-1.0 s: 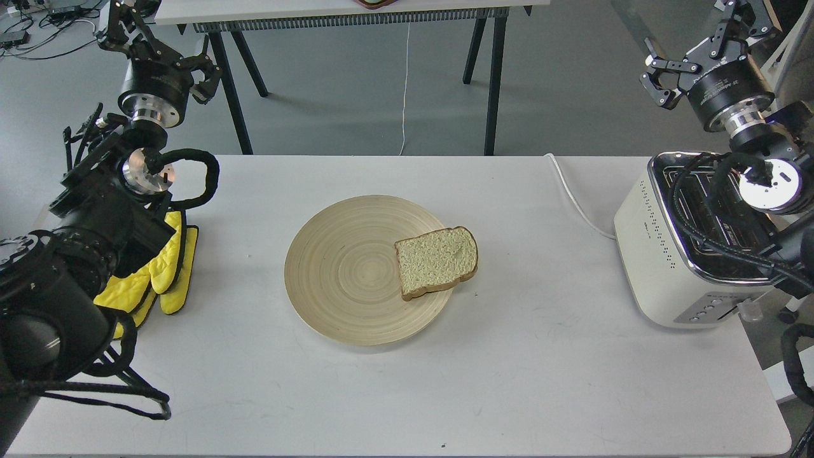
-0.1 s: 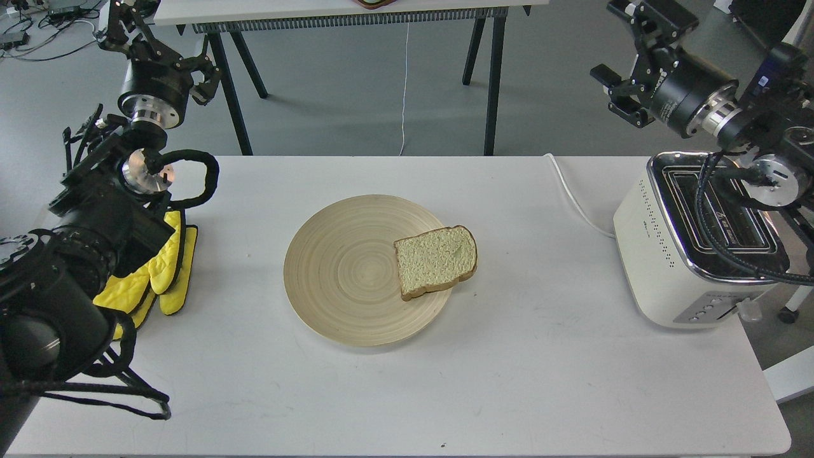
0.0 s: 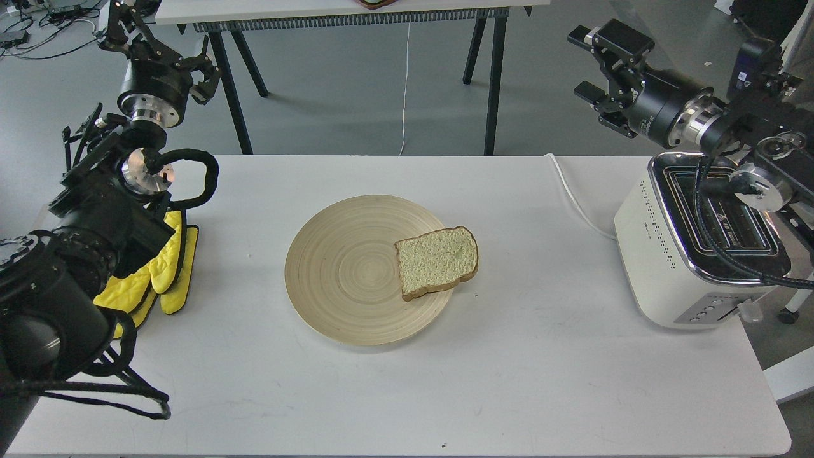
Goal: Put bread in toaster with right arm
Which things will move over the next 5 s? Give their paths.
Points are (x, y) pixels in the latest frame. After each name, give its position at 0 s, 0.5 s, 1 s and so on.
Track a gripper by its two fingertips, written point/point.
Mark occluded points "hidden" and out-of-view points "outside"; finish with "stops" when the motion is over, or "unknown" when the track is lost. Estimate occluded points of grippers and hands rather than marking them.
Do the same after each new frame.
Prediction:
slice of bread: (435, 262) (429, 262) (424, 262) (421, 263) (424, 260) (451, 232) (580, 136) (745, 133) (733, 189) (711, 214) (693, 206)
robot's right gripper: (575, 40)/(580, 88) (476, 174)/(505, 190) (443, 235)/(471, 248) (441, 237)/(468, 249) (451, 250)/(454, 251) (467, 222)/(467, 222) (609, 105)/(609, 105) (786, 108)/(786, 108) (769, 164)/(769, 164) (719, 199)/(748, 203) (714, 112)/(764, 125)

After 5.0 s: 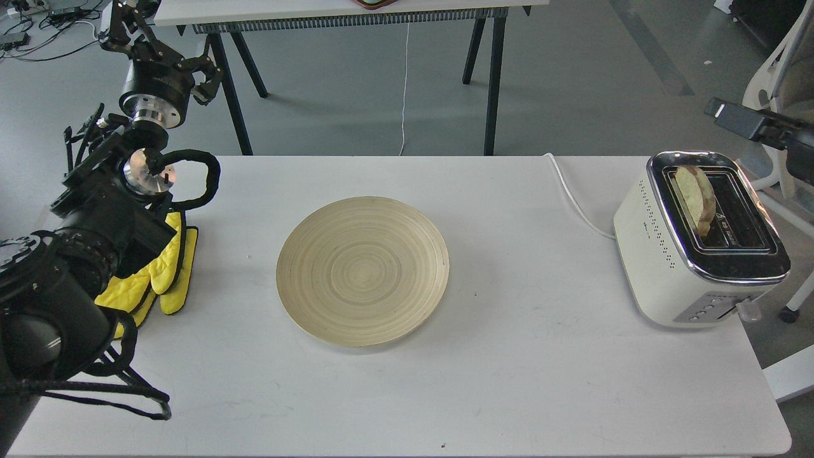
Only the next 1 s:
robot's right gripper: (714, 114)/(764, 126) (702, 7)/(685, 63) (699, 27)/(654, 79)

